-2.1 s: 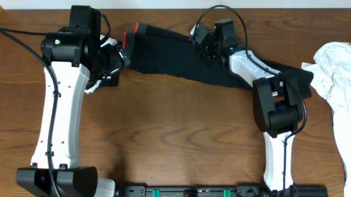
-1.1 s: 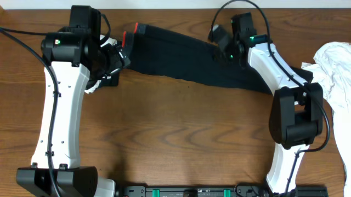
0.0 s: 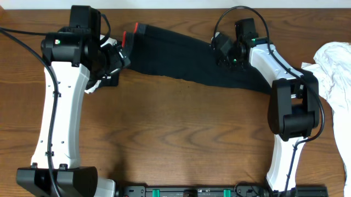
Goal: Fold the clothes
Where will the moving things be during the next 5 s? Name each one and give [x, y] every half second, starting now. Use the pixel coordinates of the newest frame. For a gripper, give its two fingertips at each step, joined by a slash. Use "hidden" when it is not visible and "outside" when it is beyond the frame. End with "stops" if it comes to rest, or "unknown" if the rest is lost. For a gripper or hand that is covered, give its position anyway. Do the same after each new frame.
robot's right gripper: [217, 63]/[222, 58] [218, 62]/[221, 58] [224, 52]/[224, 52] [221, 61]/[226, 55] [221, 62]/[224, 58] [221, 59]/[221, 59] [224, 53]/[224, 53] [224, 55]/[226, 52] [249, 47]/[262, 43] [300, 77]/[315, 83] [300, 93]/[311, 102]

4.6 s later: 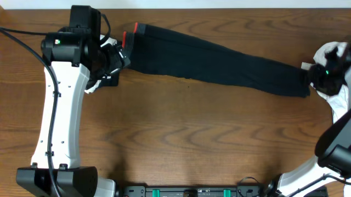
black leggings with red-trimmed waistband: [208, 61] [208, 61] [208, 61] [208, 61] [208, 61] [212, 63] [226, 67] [213, 65] [207, 64] [200, 62] [199, 62]
robot's right gripper: [303, 84]/[316, 91] [300, 92]/[311, 101] [301, 88]/[311, 99] [300, 86]/[306, 96] [302, 89]/[302, 90] [311, 87]/[311, 87] [330, 79]/[330, 79] [279, 54]/[279, 54] [219, 56]/[219, 56] [199, 63]/[213, 58] [223, 45]/[237, 41]

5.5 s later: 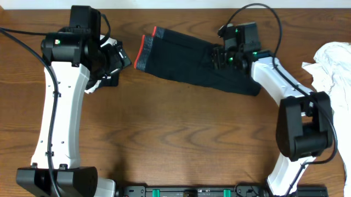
robot's left gripper: [97, 77]/[124, 62] [97, 58]/[124, 43] [154, 47]/[179, 42] [191, 63]/[213, 64] [199, 65]/[220, 69] [198, 63]/[220, 61] [201, 68]/[217, 66] [208, 67]/[209, 67] [203, 73]/[204, 72] [190, 73]/[211, 72] [196, 67]/[209, 68]
robot's right gripper: [209, 55]/[222, 52] [247, 48]/[271, 48] [274, 62]/[302, 68] stops

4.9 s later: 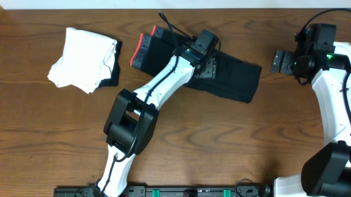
black leggings with red-trimmed waistband: [194, 66] [194, 66] [194, 66] [194, 66] [194, 66] [194, 66] [207, 66] [221, 66] [242, 64] [247, 64] [245, 62]
robot's left gripper: [193, 68]/[211, 69] [200, 68]/[205, 69] [194, 76]/[201, 78] [176, 46]/[196, 49] [102, 55]/[131, 50] [96, 57]/[124, 50] stops
robot's right gripper: [274, 62]/[302, 68] [274, 62]/[302, 68] [274, 62]/[302, 68] [274, 62]/[302, 68] [268, 59]/[288, 65] [248, 73]/[262, 78] [248, 77]/[249, 77] [280, 71]/[280, 71] [299, 56]/[299, 56] [304, 58]/[304, 58] [293, 49]/[293, 49]

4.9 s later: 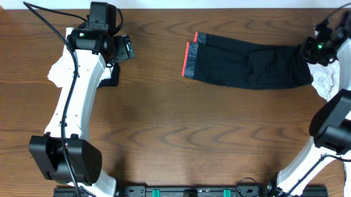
black leggings with red-trimmed waistband: [247, 63] [238, 55] [219, 55] [200, 56] [192, 56] stops
robot's right gripper: [297, 54]/[297, 54] [268, 32]/[268, 32] [221, 28]/[221, 28] [183, 51]/[184, 51] [160, 59]/[173, 57] [203, 30]/[207, 30] [203, 73]/[204, 73] [201, 74]/[203, 74] [218, 40]/[218, 40] [217, 62]/[217, 62] [228, 33]/[249, 35]

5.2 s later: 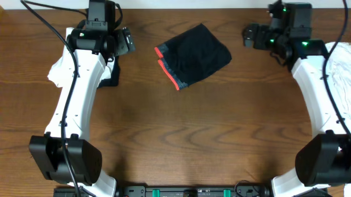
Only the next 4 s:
robot's left gripper: [97, 47]/[125, 40] [161, 49]/[173, 47] [172, 56]/[179, 56] [169, 47]/[169, 47] [175, 48]/[175, 48] [171, 58]/[171, 58] [170, 48]/[172, 48] [179, 70]/[180, 69] [181, 78]/[181, 78]

